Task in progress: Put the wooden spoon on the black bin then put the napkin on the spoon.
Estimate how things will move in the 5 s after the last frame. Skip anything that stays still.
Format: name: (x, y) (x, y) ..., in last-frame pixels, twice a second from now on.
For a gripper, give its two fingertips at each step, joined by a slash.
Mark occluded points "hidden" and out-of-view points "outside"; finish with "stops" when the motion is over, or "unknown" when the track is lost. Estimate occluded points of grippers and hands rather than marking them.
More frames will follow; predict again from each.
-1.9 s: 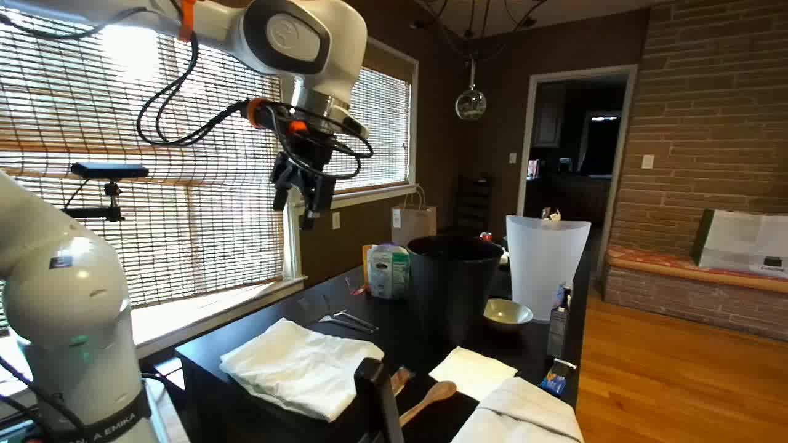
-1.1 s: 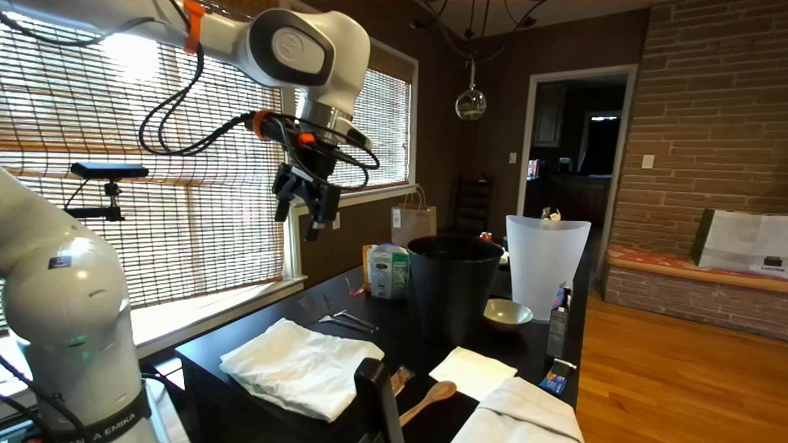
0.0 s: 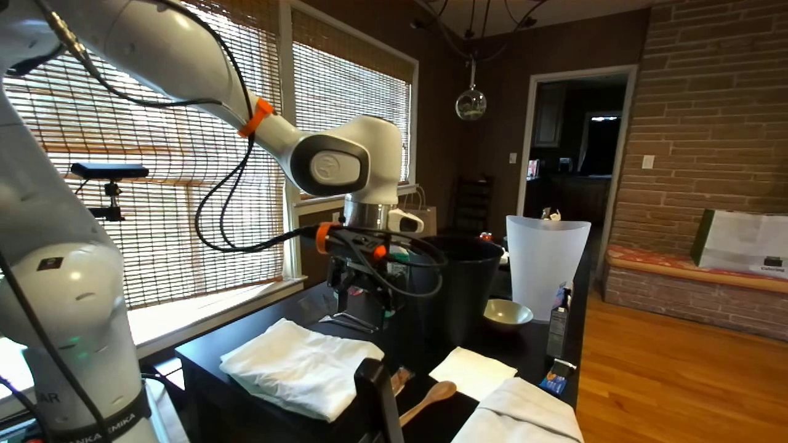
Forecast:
wooden spoon: (415, 410) (415, 410) (415, 410) (415, 410) (415, 410) (415, 410) (415, 410) (415, 410) (415, 410) (415, 408) (417, 386)
gripper: (384, 327)/(345, 313) (390, 333)/(353, 319) (406, 365)/(371, 350) (404, 397)/(373, 377) (418, 416)/(388, 392) (425, 424)/(396, 398) (418, 424)/(401, 408) (412, 420)/(406, 415) (416, 426)/(399, 410) (410, 421)/(404, 416) (417, 396)/(410, 392)

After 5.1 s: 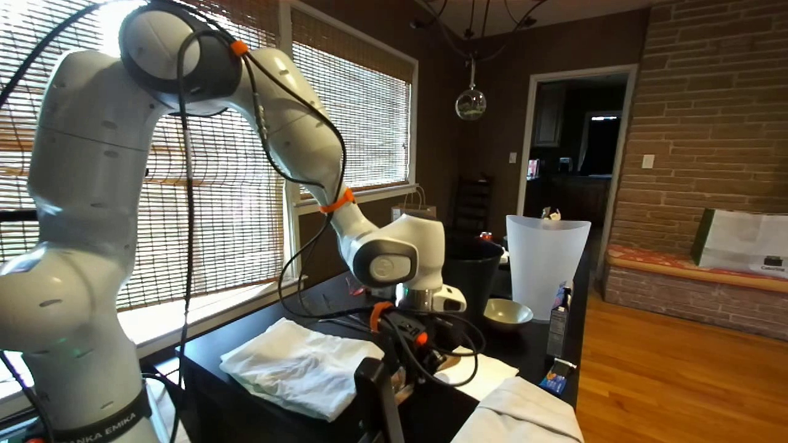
wooden spoon: (417, 383) (424, 320) (426, 283) (426, 283) (426, 283) (426, 283) (432, 269) (437, 251) (440, 245) (442, 246) (446, 241)
gripper: (418, 390)/(412, 385) (431, 320)/(424, 317) (433, 285)/(427, 282) (433, 286)/(427, 283) (433, 286)/(427, 283) (433, 286)/(427, 283) (438, 273)/(432, 271) (433, 249)/(429, 248) (429, 249)/(426, 248) (430, 248)/(428, 247) (434, 243)/(433, 242)

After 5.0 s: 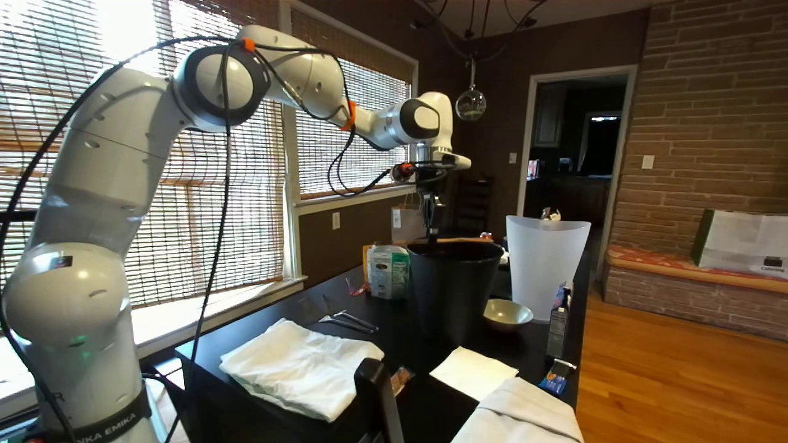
wooden spoon: (446, 241) (449, 241) (454, 240) (459, 240) stops
gripper: (434, 243)/(433, 242) (436, 243)/(435, 242) (439, 242)/(439, 240) (445, 242)/(445, 241) (449, 244)/(450, 243) (450, 246)/(452, 244) (451, 246)/(453, 244) (451, 246)/(454, 243) (450, 242)/(457, 236) (459, 223)/(463, 215) (469, 215)/(468, 211)

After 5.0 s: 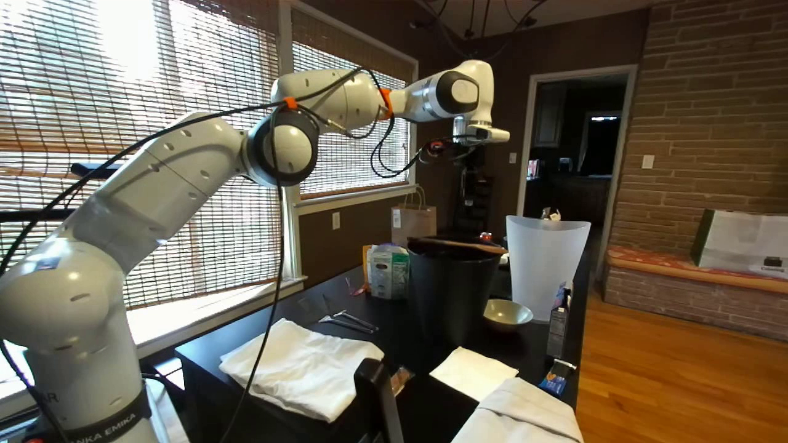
gripper: (469, 215)/(468, 211) (484, 223)/(480, 223) (493, 248)/(490, 247) (496, 270)/(495, 262) (470, 284)/(469, 273) (454, 312)/(453, 298) (452, 315)/(446, 300) (447, 333)/(430, 315) (434, 353)/(415, 334) (430, 365)/(411, 346) (433, 377)/(416, 357)

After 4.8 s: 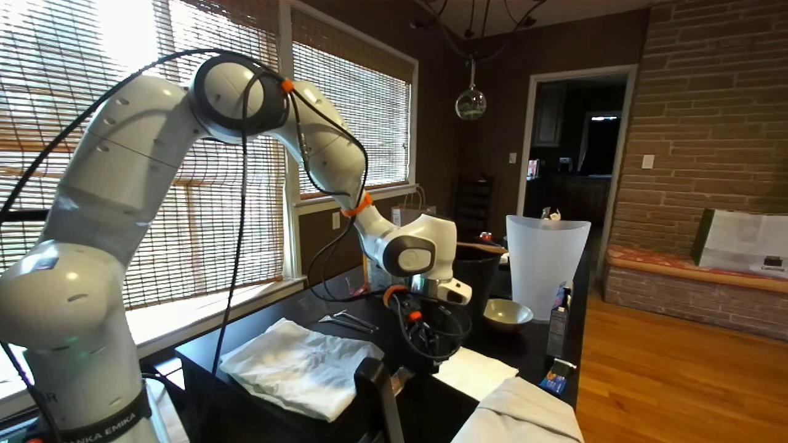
white paper napkin: (473, 373) (473, 373) (473, 373) (473, 373) (476, 374) (478, 369) (459, 351) (438, 331) (439, 294) (445, 253) (450, 230)
gripper: (434, 372)/(416, 352) (432, 381)/(417, 364) (436, 381)/(420, 363) (436, 379)/(428, 370) (434, 375)/(434, 375) (444, 365)/(443, 365) (433, 332)/(433, 332) (419, 303)/(419, 303) (421, 265)/(421, 264) (428, 221)/(427, 221) (435, 201)/(435, 201)

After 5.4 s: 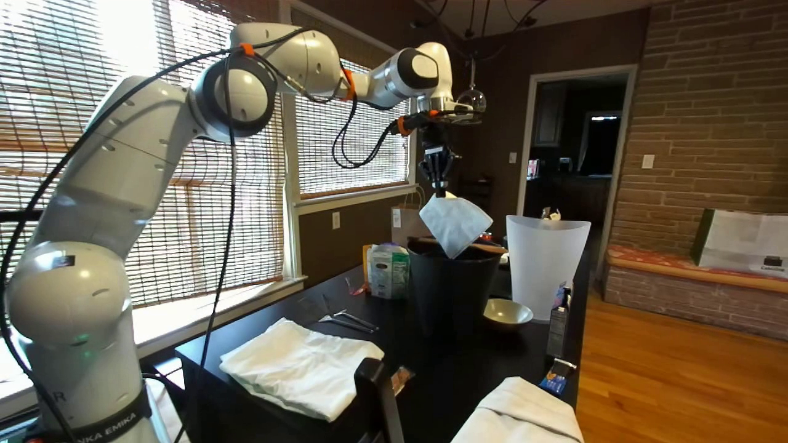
white paper napkin: (456, 224) (457, 206) (465, 209) (469, 220) (468, 228) (463, 232) (455, 234) (452, 236) (453, 239) stops
gripper: (443, 197)/(442, 197) (448, 182)/(447, 182) (458, 189)/(457, 189) (462, 201)/(461, 201) (462, 207)/(461, 207) (454, 216)/(453, 216) (443, 222)/(443, 222) (435, 226)/(435, 226) (434, 226)/(434, 226) (433, 231)/(432, 231) (431, 236)/(431, 236)

